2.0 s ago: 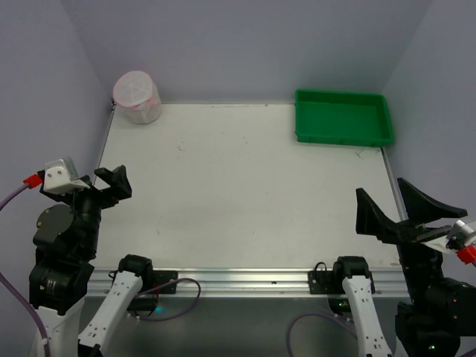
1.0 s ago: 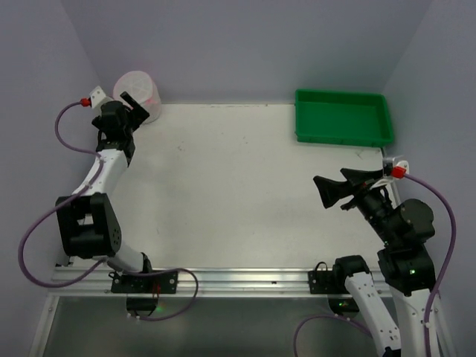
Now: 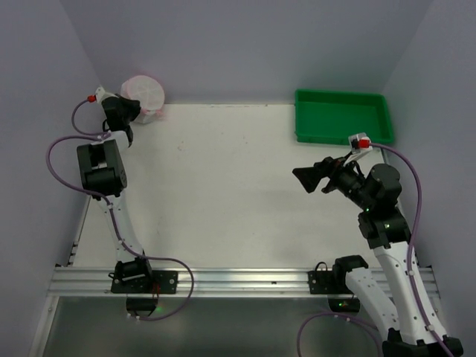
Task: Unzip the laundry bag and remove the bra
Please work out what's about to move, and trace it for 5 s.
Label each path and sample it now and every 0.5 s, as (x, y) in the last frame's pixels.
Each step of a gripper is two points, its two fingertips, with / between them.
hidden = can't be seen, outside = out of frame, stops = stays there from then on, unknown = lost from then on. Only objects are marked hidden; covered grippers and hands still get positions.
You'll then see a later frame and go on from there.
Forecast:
white mesh laundry bag with pink zipper: (143, 99) (215, 127) (245, 178) (239, 177) (237, 177) (236, 177) (237, 177) (239, 178) (233, 177) stops
robot's left gripper: (137, 100)/(137, 100) (209, 118)/(209, 118) (228, 180)/(228, 180) (224, 175)/(224, 175) (223, 175)/(223, 175) (222, 175)/(222, 175) (222, 176)/(222, 176) (218, 176)/(218, 176) (202, 164)/(220, 158) (203, 190)/(219, 180) (219, 180)/(219, 180)
robot's right gripper: (295, 170)/(314, 164) (293, 179)/(310, 171) (266, 193)/(282, 185) (235, 213)/(248, 207) (226, 210)/(237, 207) (229, 199)/(237, 198) (235, 197)/(235, 197) (258, 191)/(258, 191) (230, 192)/(230, 192) (221, 189)/(221, 189) (229, 193)/(229, 193)

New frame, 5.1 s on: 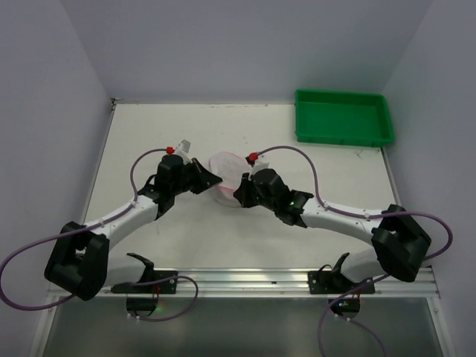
robot's left gripper: (220, 179)/(220, 179) (224, 167)/(229, 168) (197, 175)/(216, 170) (214, 175)/(216, 175) (213, 171)/(213, 171) (209, 153)/(227, 152) (192, 172)/(212, 166) (213, 176)/(213, 176) (208, 176)/(208, 176) (191, 177)/(211, 173) (202, 159)/(220, 159)
robot's right gripper: (236, 193)/(236, 193) (257, 191)/(257, 191) (215, 184)/(215, 184) (216, 187)/(216, 187) (250, 188)/(250, 188) (250, 191)/(250, 191) (216, 184)/(216, 184) (217, 187)/(217, 187) (273, 189)/(273, 189) (263, 185)/(279, 183) (265, 186)/(283, 182)

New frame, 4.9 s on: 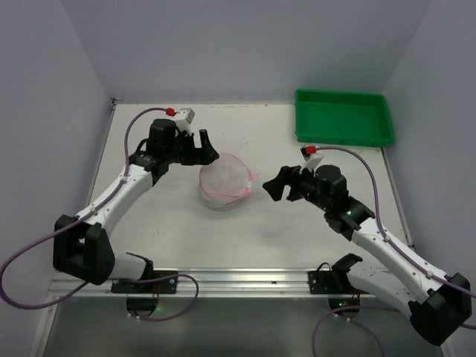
white mesh laundry bag with pink zipper: (225, 181) (227, 181) (227, 179) (227, 178) (236, 182) (245, 184) (245, 184) (245, 187) (244, 187) (246, 189) (238, 208)
robot's left gripper: (197, 155)/(218, 155) (212, 162)/(217, 162) (216, 158)/(217, 158) (232, 147)/(233, 147) (276, 161)/(289, 162) (240, 145)/(258, 145) (203, 178)/(217, 178) (208, 191)/(208, 191) (210, 191)/(210, 191) (208, 187)/(208, 187) (205, 179)/(205, 179)
robot's right gripper: (265, 184)/(283, 180) (264, 190)/(283, 185) (262, 192)/(280, 187) (272, 188)/(291, 184) (292, 186)/(313, 185) (284, 187)/(304, 184) (239, 180)/(258, 174) (220, 186)/(239, 181) (222, 190)/(231, 187) (227, 180)/(227, 180) (236, 178)/(236, 178)

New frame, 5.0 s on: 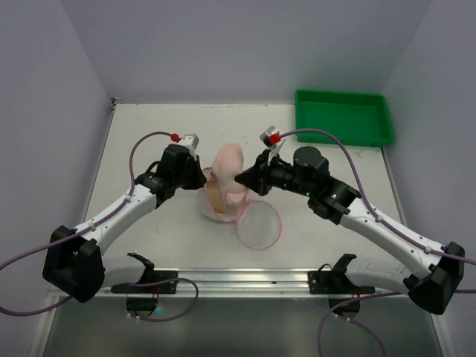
white mesh laundry bag with pink zipper: (238, 209) (238, 213) (238, 213) (238, 213) (238, 213) (238, 213) (238, 213) (238, 213) (240, 210) (240, 211) (234, 218)
pale pink bra: (230, 177) (273, 101) (316, 101) (319, 114) (317, 114) (321, 121) stops
robot's right gripper: (238, 177)/(238, 177) (292, 93)/(292, 93) (326, 80)/(326, 80) (329, 97)/(329, 97) (317, 106)/(322, 110) (314, 92)/(325, 101) (274, 115)/(289, 117) (212, 191)/(225, 182) (212, 204)/(231, 192) (218, 203)/(220, 202) (223, 190)/(223, 190)

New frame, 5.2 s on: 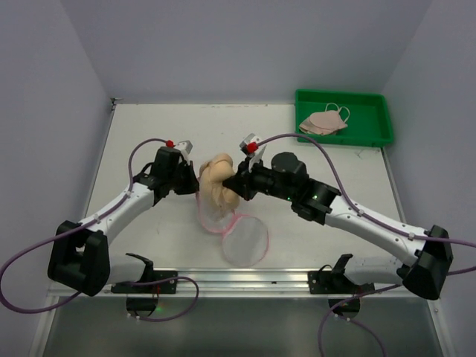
white mesh laundry bag with pink zipper: (232, 220) (233, 224) (233, 224) (233, 224) (233, 224) (233, 224) (233, 224) (233, 224) (233, 224) (234, 220) (237, 212)
beige bra: (219, 182) (279, 94) (336, 82) (361, 104) (363, 114) (357, 116) stops
robot's left gripper: (201, 188)/(201, 188) (201, 192)/(201, 192) (201, 188)/(201, 188) (201, 189)/(201, 189) (201, 189)/(201, 189) (202, 190)/(202, 190) (202, 189)/(202, 189) (202, 190)/(202, 190) (202, 190)/(202, 190) (208, 186)/(208, 186) (212, 171)/(212, 171)
robot's right gripper: (226, 181)/(226, 181) (274, 98)/(274, 98) (337, 77)/(337, 77) (364, 93)/(364, 93) (367, 99)/(368, 100) (352, 95)/(367, 107) (322, 100)/(339, 110) (302, 111)/(317, 122) (296, 103)/(309, 114) (272, 126)/(290, 130) (237, 229)/(251, 226)

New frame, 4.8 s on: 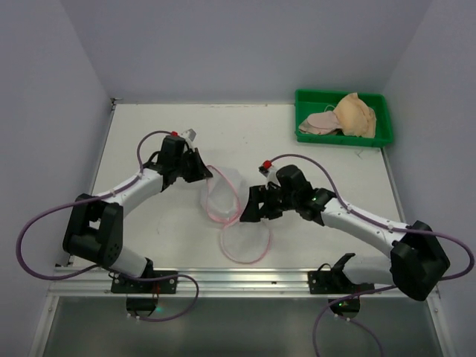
white mesh laundry bag with pink zipper: (236, 213) (240, 208) (249, 210) (252, 212) (250, 211) (252, 196) (253, 190) (254, 186) (247, 186) (241, 189) (240, 192)
robot's left gripper: (212, 175)/(212, 175) (208, 178)/(208, 178) (216, 211)/(217, 210) (217, 202)/(218, 202) (215, 199)/(216, 199) (208, 197)/(216, 193) (207, 182)/(211, 180) (217, 195)/(217, 195) (224, 200)/(224, 200) stops
robot's right gripper: (241, 219)/(256, 216) (240, 223)/(255, 225) (248, 177)/(266, 177) (281, 212)/(299, 215) (287, 226)/(293, 228) (299, 195)/(299, 195) (299, 181)/(299, 181) (298, 174)/(298, 174) (272, 165)/(272, 165) (231, 184)/(231, 184) (220, 198)/(220, 198)

